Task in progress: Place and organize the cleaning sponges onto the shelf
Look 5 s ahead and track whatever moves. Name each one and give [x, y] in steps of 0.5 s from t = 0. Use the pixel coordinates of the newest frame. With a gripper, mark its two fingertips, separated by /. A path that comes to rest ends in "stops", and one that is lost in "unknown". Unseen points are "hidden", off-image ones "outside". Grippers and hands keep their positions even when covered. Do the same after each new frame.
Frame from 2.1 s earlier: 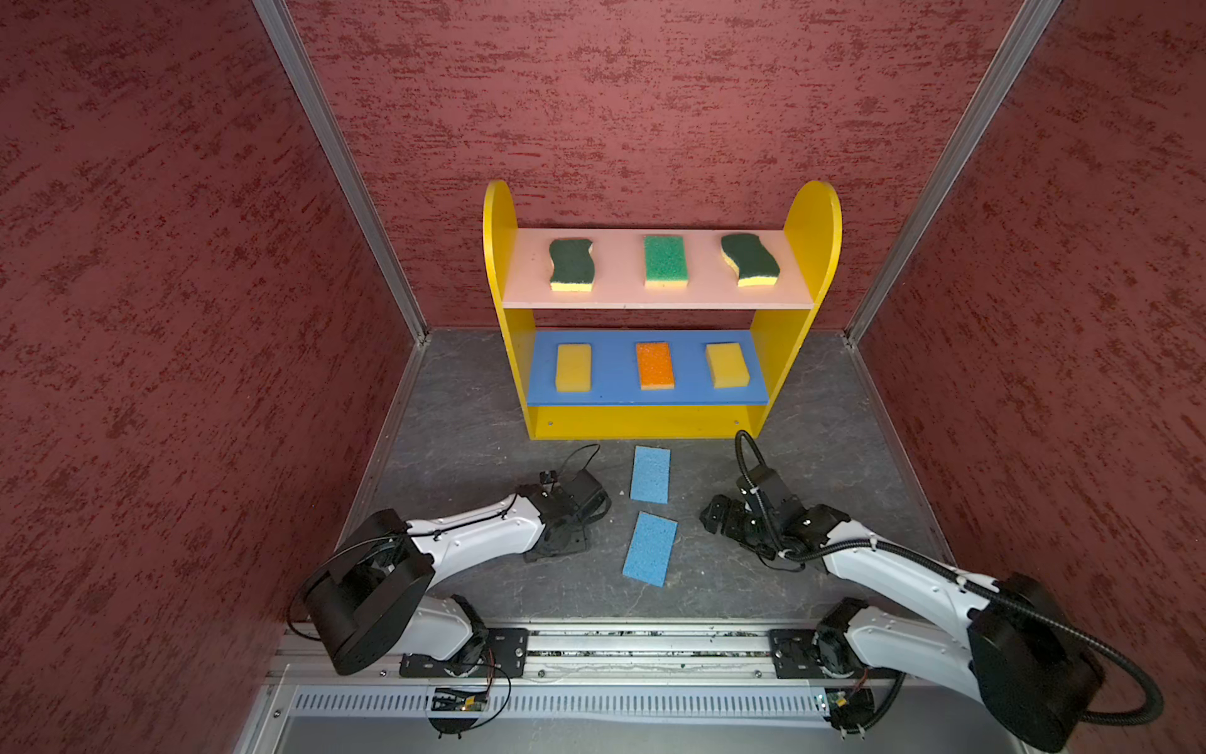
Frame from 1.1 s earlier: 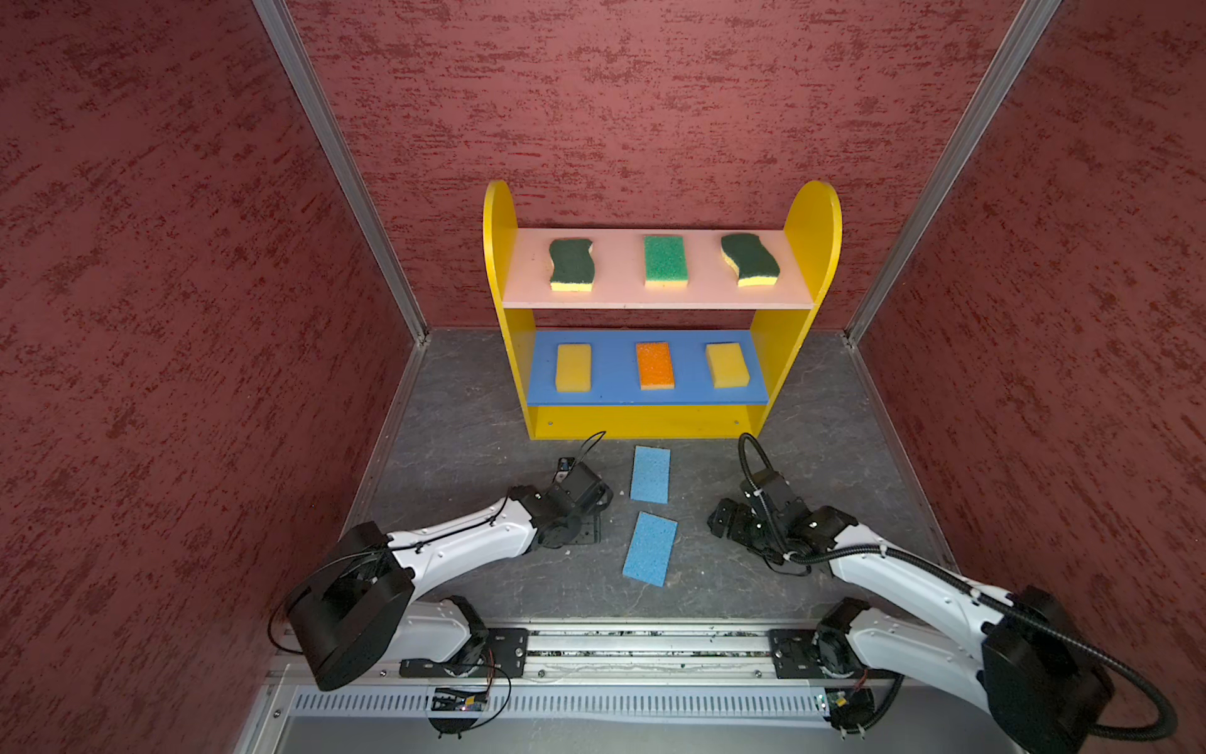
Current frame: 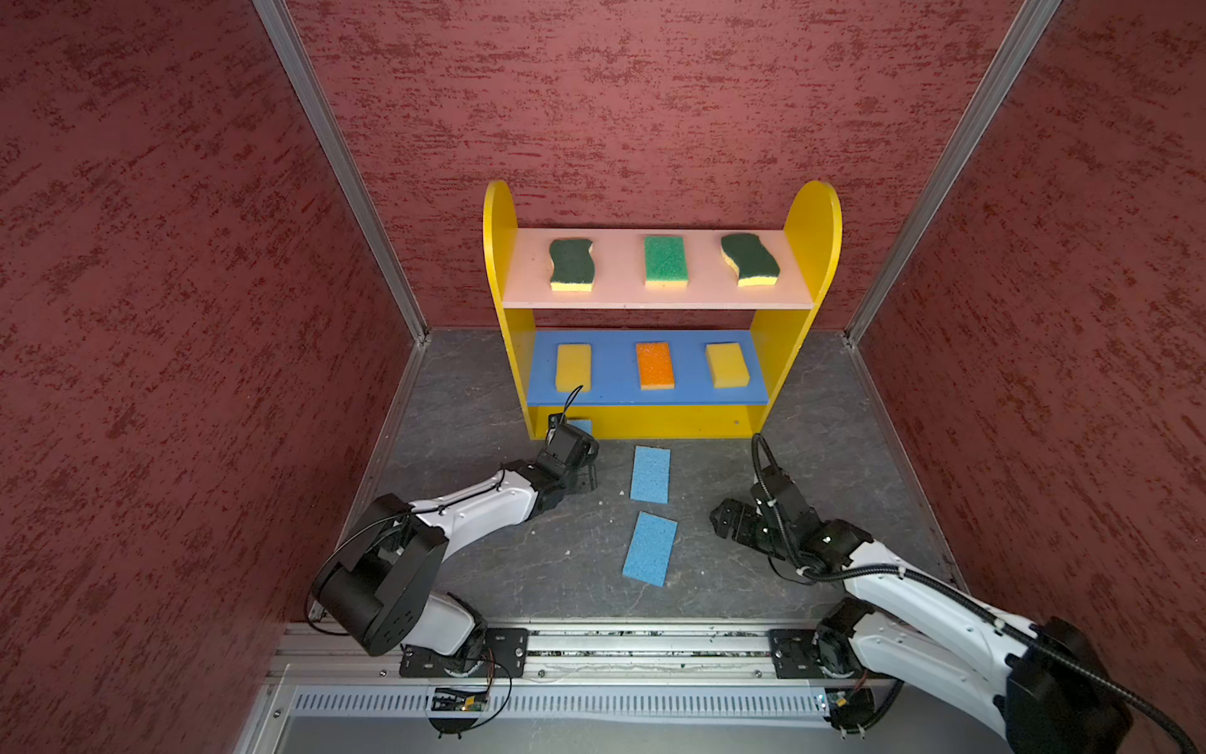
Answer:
robot's left gripper: [558, 471]/[589, 468] [557, 456]/[587, 451] [558, 448]/[588, 444] [556, 445]/[585, 441] [562, 426]/[591, 421] [561, 428]/[591, 423] [560, 431]/[589, 425] [558, 431]/[589, 425] [558, 429]/[589, 423] [553, 443]/[587, 440] [539, 474]/[570, 468]

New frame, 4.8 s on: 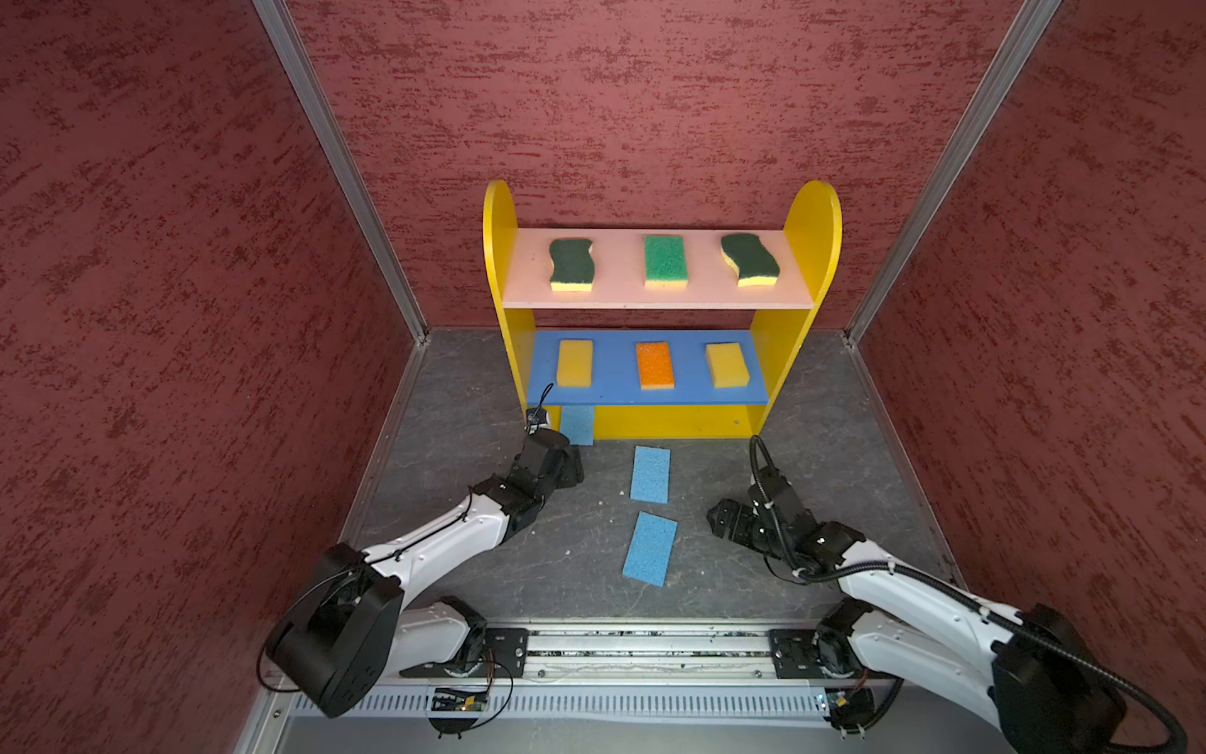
robot's left gripper: [543, 456]/[577, 452] [543, 493]/[564, 487] [548, 500]/[556, 496] [557, 496]/[557, 496] [569, 489]/[569, 489] [576, 487]/[577, 487] [583, 480]/[584, 478] [587, 470]/[587, 469] [584, 460]/[584, 459] stops

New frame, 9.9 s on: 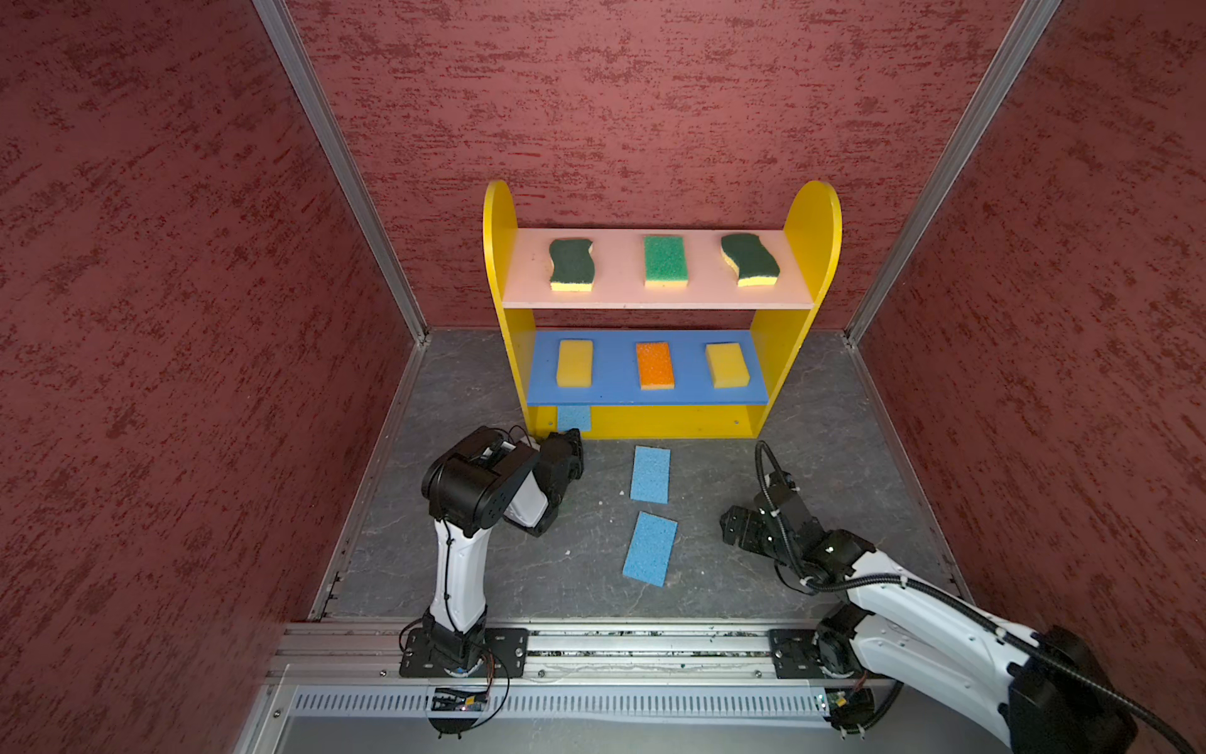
robot's left gripper: [576, 431]/[576, 431] [576, 432]/[576, 432] [569, 457]/[570, 451] [542, 461]/[552, 450] [524, 477]/[540, 466] [516, 488]/[535, 476] [509, 489]/[528, 476] [503, 493]/[521, 479] [494, 503]/[512, 488] stops
robot's right gripper: [721, 520]/[762, 532] [721, 521]/[762, 533] [721, 521]/[763, 533] [717, 514]/[758, 530] [693, 511]/[736, 529] [664, 495]/[708, 507] [644, 489]/[687, 497] [631, 491]/[674, 497] [628, 496]/[671, 500] [630, 495]/[671, 497] [637, 489]/[672, 492]

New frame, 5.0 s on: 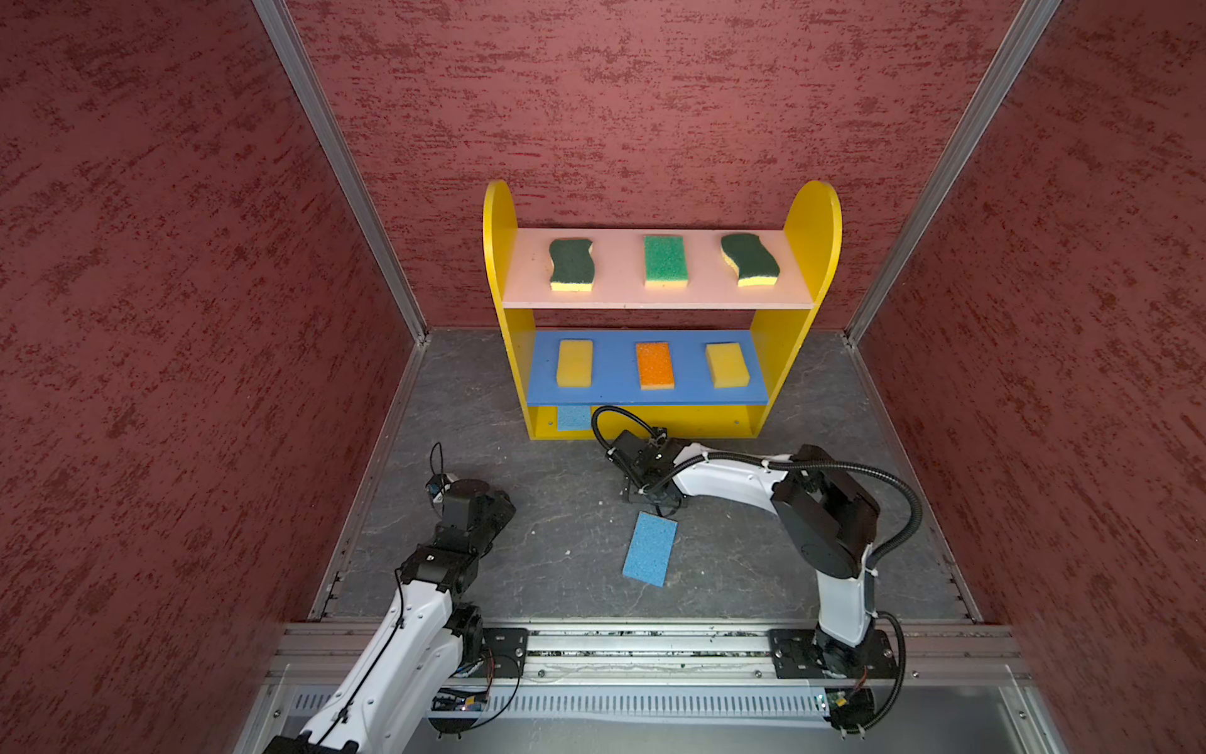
blue sponge: hidden hidden hidden [650, 449] [650, 443] [649, 435] [649, 427] stops
robot's right gripper: [637, 489]/[672, 492] [641, 490]/[674, 493] [645, 492]/[678, 491] [639, 477]/[673, 473] [643, 461]/[676, 457] [637, 444]/[669, 442] stops

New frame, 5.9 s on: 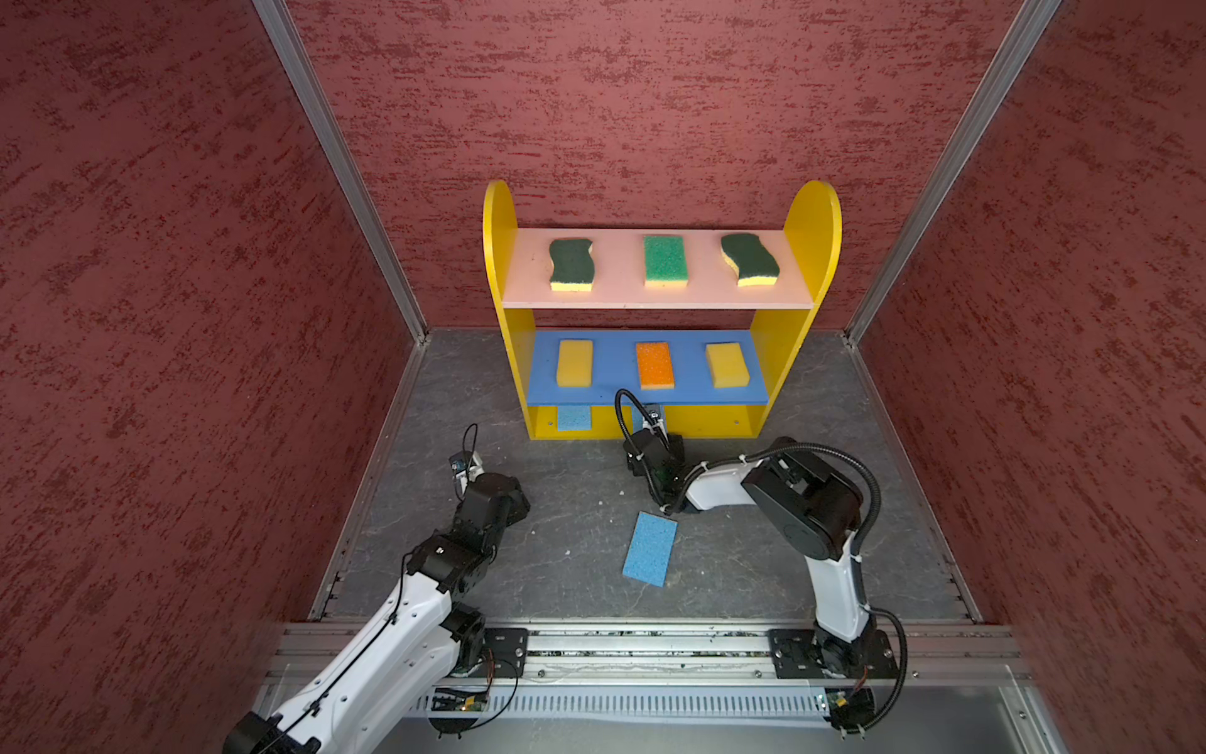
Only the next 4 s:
robot's right gripper: [638, 438]/[669, 435] [638, 438]/[668, 433] [637, 437]/[670, 431] [630, 421]/[670, 415] [632, 408]/[672, 405] [639, 426]/[678, 424] [663, 455]/[679, 455] [673, 468]/[673, 468] [667, 471]/[668, 471]

